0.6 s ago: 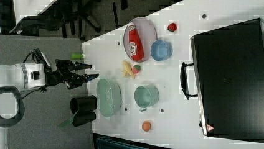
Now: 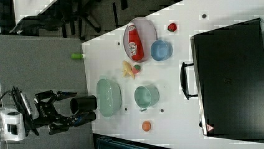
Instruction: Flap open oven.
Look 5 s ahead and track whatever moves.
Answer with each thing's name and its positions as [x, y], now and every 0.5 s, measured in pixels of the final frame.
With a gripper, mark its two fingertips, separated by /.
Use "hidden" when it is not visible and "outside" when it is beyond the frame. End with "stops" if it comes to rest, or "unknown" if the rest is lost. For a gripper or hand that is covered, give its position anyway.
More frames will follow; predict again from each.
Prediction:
oven door with black handle: [195, 80] [195, 80] [195, 80] [195, 80] [195, 80] [195, 80] [195, 80] [194, 80] [191, 80] [187, 80] [186, 79]
black two-finger gripper: [88, 114]/[77, 94] [92, 110]/[85, 97] [107, 107]/[102, 101] [137, 104]/[134, 101] [164, 92]/[160, 90] [181, 89]/[177, 88] [194, 87]/[190, 87] [194, 85]/[191, 85] [188, 83]/[185, 83] [181, 82]/[179, 82] [177, 83]/[174, 83]

